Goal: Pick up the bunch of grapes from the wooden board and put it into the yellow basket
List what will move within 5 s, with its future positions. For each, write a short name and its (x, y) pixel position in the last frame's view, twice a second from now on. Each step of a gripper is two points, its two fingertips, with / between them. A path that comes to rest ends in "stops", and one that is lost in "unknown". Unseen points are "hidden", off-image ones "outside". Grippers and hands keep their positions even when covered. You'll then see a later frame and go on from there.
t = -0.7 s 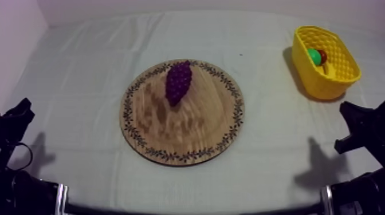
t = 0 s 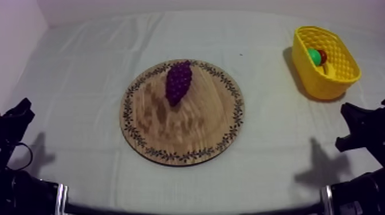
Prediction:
purple grape bunch: (179, 82) (179, 82) (179, 82) (179, 82) (179, 82) (179, 82) (179, 82) (179, 82) (179, 82) (178, 84) (200, 53)
robot's right gripper: (346, 108)/(346, 108) (345, 107)/(345, 107) (348, 103)/(348, 103) (367, 45)/(367, 45) outside (239, 1)/(240, 1) (179, 34)/(218, 29) (165, 62)/(205, 54) (168, 79)/(204, 71) (171, 76)/(196, 69) (182, 58)/(207, 52)

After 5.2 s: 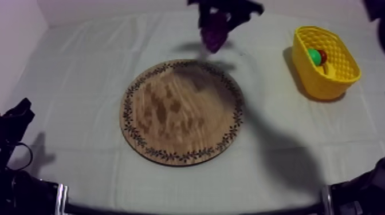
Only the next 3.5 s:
purple grape bunch: (215, 31) (258, 35) (301, 39) (329, 49) (334, 66) (337, 77) stops
robot's right gripper: (205, 27)/(231, 25) outside (326, 12)/(348, 19) (323, 16)/(355, 25) outside/(363, 8) (366, 26)/(371, 28) (355, 89)/(355, 89) (350, 110)/(350, 110)

